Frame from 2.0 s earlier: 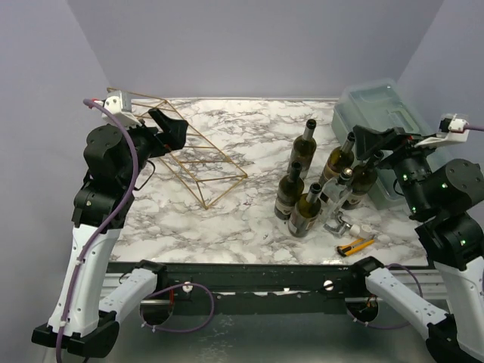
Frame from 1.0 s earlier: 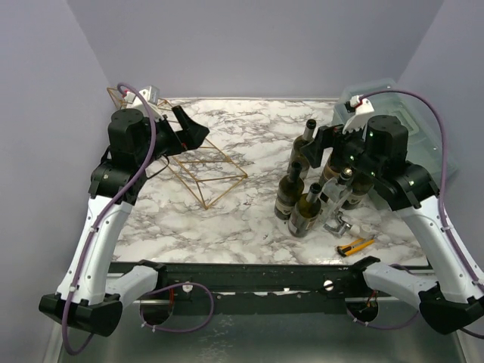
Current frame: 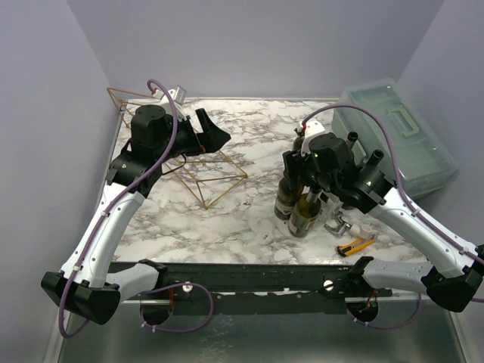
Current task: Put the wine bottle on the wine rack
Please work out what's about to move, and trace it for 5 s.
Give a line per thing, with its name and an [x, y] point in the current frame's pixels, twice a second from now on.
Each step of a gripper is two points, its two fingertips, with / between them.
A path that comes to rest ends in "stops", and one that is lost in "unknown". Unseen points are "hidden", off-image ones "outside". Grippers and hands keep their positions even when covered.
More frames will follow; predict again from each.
dark green wine bottle: [289, 193] [289, 193] [284, 190] [278, 193] [275, 194] [275, 194] [275, 194] [275, 194] [274, 194] [273, 193] [266, 186]
robot's left gripper: [208, 138]/[230, 136] [213, 143]/[235, 141] [220, 146]/[242, 146] [234, 155]/[255, 160] [237, 154]/[258, 159] [246, 154]/[269, 160] [264, 165]/[292, 173] [267, 168]/[293, 177] [272, 172]/[289, 179] [276, 173]/[285, 177] [274, 169]/[283, 173]
robot's right gripper: [285, 172]/[306, 163] [289, 169]/[297, 165] [285, 166]/[293, 163] [278, 169]/[286, 165] [268, 169]/[286, 159] [287, 157]/[308, 146] [318, 150]/[344, 143] [322, 149]/[348, 144] [324, 150]/[351, 145] [325, 151]/[353, 147] [327, 151]/[357, 147]

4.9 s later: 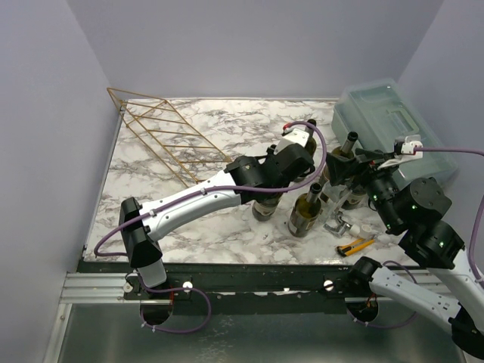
dark green wine bottle: [270, 193] [250, 154] [223, 115] [185, 89] [158, 71] [155, 72] [155, 80] [157, 87] [154, 91] [150, 94] [148, 95]
robot's left gripper: [274, 172]/[283, 176] [264, 140]/[273, 142] [207, 80]/[217, 79] [155, 52]/[162, 47] [119, 44]/[125, 38] [123, 49]/[129, 43] [122, 58]/[127, 53] [123, 64]/[129, 59] [119, 69]/[124, 64] [116, 75]/[120, 69] [115, 80]/[119, 73]
robot's right gripper: [327, 152]/[356, 148] [326, 146]/[357, 142] [313, 138]/[344, 134] [300, 131]/[332, 129] [295, 127]/[327, 124] [293, 127]/[324, 124] [291, 128]/[322, 124] [290, 128]/[320, 124] stops

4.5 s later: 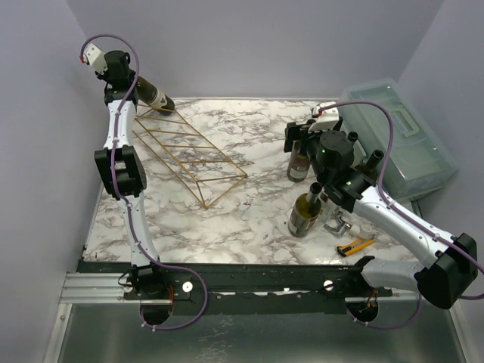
robot's left gripper: [116, 75]/[120, 70] [115, 80]/[119, 73] [109, 85]/[120, 69] [99, 86]/[114, 67] [83, 71]/[102, 49] [138, 89]/[156, 71] [241, 122]/[264, 129] [293, 175]/[313, 198] [297, 178]/[322, 197] [301, 178]/[326, 192] [306, 183]/[326, 196]
robot's right gripper: [287, 128]/[318, 125] [287, 128]/[317, 124] [285, 128]/[315, 124] [284, 129]/[314, 124] [282, 129]/[312, 124] [293, 133]/[322, 128] [337, 149]/[368, 148] [361, 156]/[393, 157] [366, 161]/[399, 163] [367, 165]/[399, 167] [368, 166]/[400, 168]

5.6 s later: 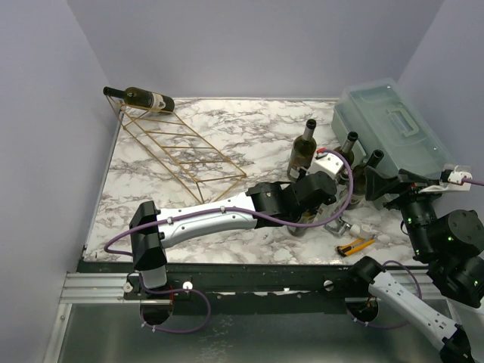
olive wine bottle with silver neck: [304, 212] [299, 207] [281, 176] [247, 128] [210, 108] [187, 90] [180, 86] [173, 88] [165, 99] [163, 102] [160, 106]
robot's left gripper: [310, 188]/[319, 194] [307, 186]/[315, 191] [289, 157]/[297, 162] [242, 99]/[251, 101] [193, 65]/[202, 64] [155, 54]/[162, 50] [154, 56]/[160, 51] [145, 61]/[151, 57] [135, 75]/[141, 71] [131, 80]/[136, 74] [128, 89]/[133, 84]
robot's right gripper: [368, 166]/[399, 168] [365, 166]/[397, 169] [353, 157]/[385, 160] [332, 146]/[364, 147] [306, 139]/[337, 137] [292, 135]/[322, 132] stops

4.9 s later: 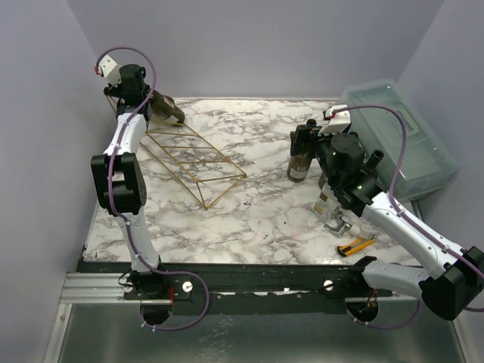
olive wine bottle with silver neck: [161, 105] [157, 110] [156, 112] [153, 113] stops
robot's left gripper: [129, 88]/[134, 82] [125, 94]/[129, 88] [126, 99]/[130, 93] [125, 105]/[136, 88] [117, 101]/[130, 84] [109, 103]/[125, 85] [96, 95]/[116, 75] [149, 99]/[169, 84] [239, 135]/[260, 140] [285, 162]/[307, 176] [317, 168]/[338, 187]
robot's right gripper: [293, 132]/[322, 129] [291, 133]/[321, 130] [292, 134]/[321, 131] [291, 134]/[320, 131] [291, 134]/[320, 131] [292, 134]/[321, 131] [292, 135]/[320, 132] [310, 136]/[340, 133] [338, 141]/[369, 141] [353, 156]/[384, 159] [374, 161]/[405, 166]

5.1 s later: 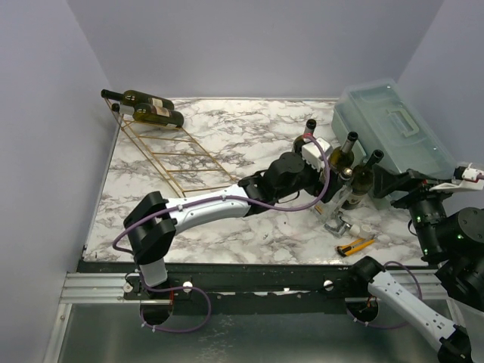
clear glass bottle: [333, 197] [333, 197] [332, 197] [330, 197] [307, 198] [264, 155] [231, 128] [205, 119] [186, 116] [183, 116] [179, 120]
robot's left gripper: [320, 167]/[342, 185] [333, 165]/[352, 181] [338, 166]/[354, 179] [339, 171]/[345, 176] [315, 173]/[322, 178] [264, 123]/[273, 125] [220, 102]/[229, 101] [188, 91]/[196, 89] [172, 87]/[179, 84] [166, 87]/[173, 84] [160, 92]/[167, 89]
robot's right gripper: [376, 163]/[407, 168] [377, 165]/[408, 170] [373, 167]/[405, 171] [374, 168]/[405, 172] [369, 168]/[400, 172] [343, 156]/[374, 159] [307, 146]/[336, 145] [287, 143]/[314, 139] [281, 146]/[306, 140] stops

